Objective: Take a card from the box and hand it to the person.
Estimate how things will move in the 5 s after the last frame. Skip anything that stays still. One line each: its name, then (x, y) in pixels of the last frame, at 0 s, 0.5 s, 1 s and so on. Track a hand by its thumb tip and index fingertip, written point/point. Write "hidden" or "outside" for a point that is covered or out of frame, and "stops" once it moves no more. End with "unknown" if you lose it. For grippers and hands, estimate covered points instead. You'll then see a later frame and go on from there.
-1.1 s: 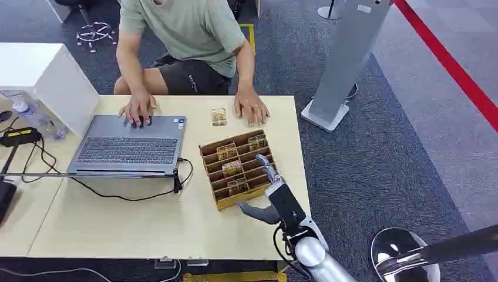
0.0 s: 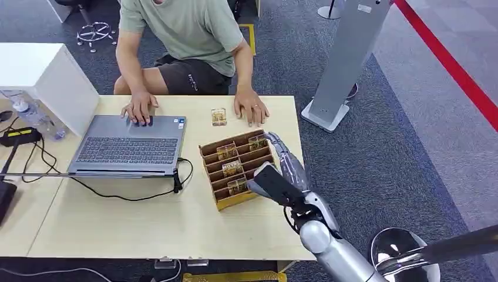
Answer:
grey five-fingered robot hand: (248, 183)/(265, 136) (250, 162)/(261, 115) (247, 151)/(251, 107) (242, 147)/(241, 107) (243, 141)/(242, 120) (247, 139)/(247, 125) (251, 141)/(251, 122) (254, 142)/(254, 125) (254, 145)/(254, 129) (254, 147)/(254, 130) (255, 149)/(254, 128)

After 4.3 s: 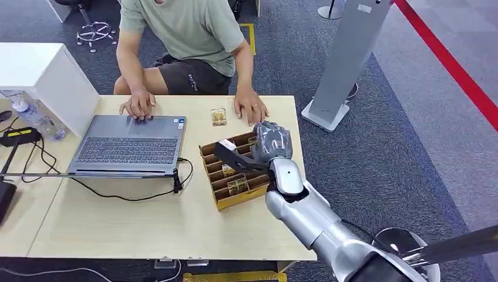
yellow cardboard box with dividers: (239, 169) (239, 169) (239, 169) (238, 168) (234, 166) (231, 163) stops
gold card in clear case: (258, 143) (258, 143) (258, 143) (257, 143) (257, 146) (256, 148) (256, 148) (254, 141) (247, 125) (237, 115) hidden
gold card in clear case: hidden hidden hidden (226, 150) (226, 146) (225, 142) stops
gold card in clear case: (232, 168) (232, 168) (232, 168) (232, 168) hidden hidden hidden hidden (220, 156) stops
gold card in clear case: (237, 186) (237, 186) (237, 186) (234, 184) (226, 180) (218, 175) stops
grey five-fingered robot hand: (254, 146)/(254, 131) (255, 148)/(254, 129) (255, 149)/(254, 127) (255, 150)/(253, 128) (254, 151)/(253, 134) (253, 151)/(252, 139) (252, 151)/(252, 141) (249, 143)/(249, 135) (243, 126)/(242, 119) (237, 117)/(235, 110) (236, 115)/(234, 107)
human hand on the right: (239, 118)/(250, 125) (239, 118)/(250, 125) (239, 118)/(250, 125) (239, 118)/(250, 125) (239, 118)/(250, 125) (239, 118)/(250, 125) (239, 118)/(250, 125) (237, 109)/(249, 115) (230, 98)/(247, 101) (227, 111)/(241, 110) (229, 114)/(240, 111)

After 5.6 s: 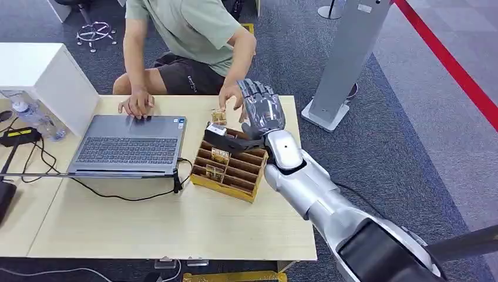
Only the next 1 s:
gold card in clear case: hidden (224, 102) (223, 115)
grey five-fingered robot hand: (242, 125)/(239, 82) (240, 129)/(247, 81) (246, 161)/(265, 111)
human hand on the right: (221, 107)/(235, 109) (214, 101)/(229, 104) (209, 104)/(230, 111)

